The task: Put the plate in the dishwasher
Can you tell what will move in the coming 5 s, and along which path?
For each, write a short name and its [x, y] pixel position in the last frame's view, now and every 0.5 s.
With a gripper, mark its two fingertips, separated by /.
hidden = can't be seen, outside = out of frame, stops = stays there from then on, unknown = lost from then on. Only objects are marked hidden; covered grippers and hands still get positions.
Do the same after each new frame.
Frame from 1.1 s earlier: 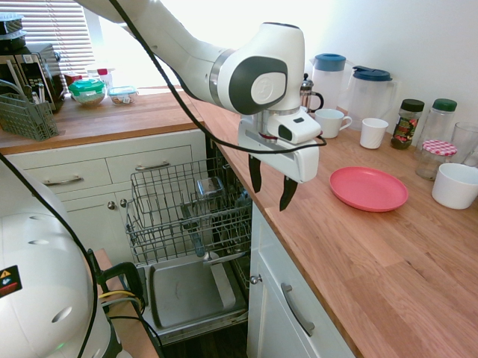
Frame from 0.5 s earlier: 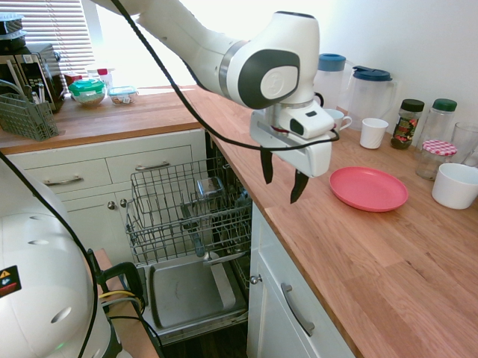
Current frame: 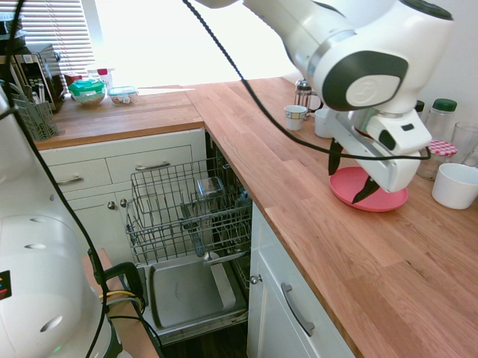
red plastic plate: [369, 189] [369, 189] [369, 189] [369, 189] [367, 188] [364, 185] [361, 175] [325, 127] [275, 104] [235, 103] [225, 102]
gripper: [356, 202]/[334, 175] [386, 213]/[368, 184] [392, 216]/[376, 187] [388, 216]/[372, 188] [382, 214]/[372, 195] [379, 212]/[374, 203] [384, 193]/[384, 193] [359, 129]/[359, 129] [291, 82]/[291, 82] [246, 78]/[246, 78] [237, 77]/[237, 77]

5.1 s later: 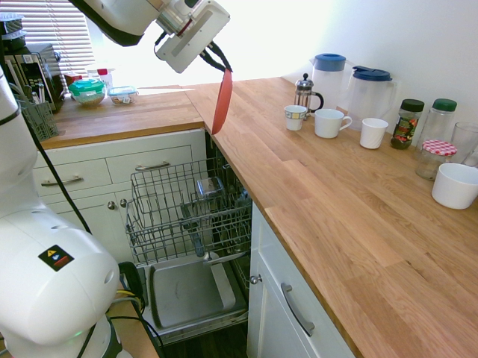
red plastic plate: [223, 101] [199, 90] [175, 89] [173, 105] [170, 120] [173, 142] [176, 161] [179, 172] [179, 178] [178, 182] [178, 186]
gripper: [232, 72]/[232, 72] [197, 54]/[197, 54] [171, 59]/[171, 59] [173, 63]/[173, 63] [167, 88]/[167, 88] [172, 118]/[172, 118] [175, 137]/[175, 137] [178, 149]/[178, 149] [178, 152]/[178, 152] [176, 159]/[176, 159] [175, 167]/[175, 167]

